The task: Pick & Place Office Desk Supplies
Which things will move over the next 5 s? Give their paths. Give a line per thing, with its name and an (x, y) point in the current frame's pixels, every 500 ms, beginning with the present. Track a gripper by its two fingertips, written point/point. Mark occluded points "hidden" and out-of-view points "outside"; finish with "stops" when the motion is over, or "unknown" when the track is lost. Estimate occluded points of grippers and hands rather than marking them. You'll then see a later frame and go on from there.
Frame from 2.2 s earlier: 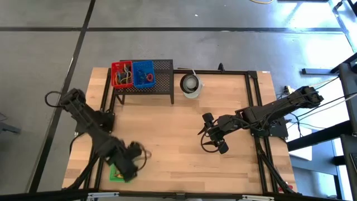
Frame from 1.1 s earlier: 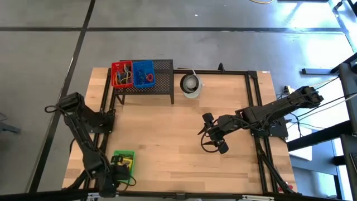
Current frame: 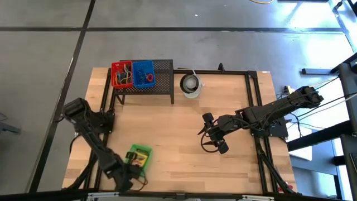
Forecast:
green plastic basket: (137, 160) (160, 140) (174, 127) (176, 100) (171, 80) (165, 77) stops
robot's left gripper: (133, 174)/(133, 174) (157, 153)/(157, 153) (170, 140)/(170, 140) (177, 118)/(177, 118) (172, 95)/(172, 95) (166, 89)/(166, 89) stops

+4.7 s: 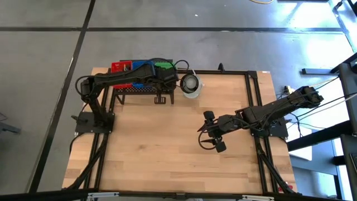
robot's left gripper: (164, 89)/(164, 89) (164, 86)/(164, 89) (164, 83)/(165, 89) (164, 82)/(164, 89) (156, 93)/(157, 100) (152, 103)/(153, 110) (148, 110)/(148, 117) (139, 111)/(138, 117) (130, 111)/(128, 117) (136, 116)/(134, 122) (140, 117)/(138, 123)

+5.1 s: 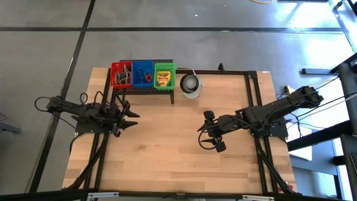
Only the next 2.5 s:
robot's right gripper: (201, 141)/(198, 132) (201, 132)/(199, 122) (208, 113)/(207, 105) (213, 107)/(213, 99) (220, 104)/(221, 97) (222, 106)/(223, 100)

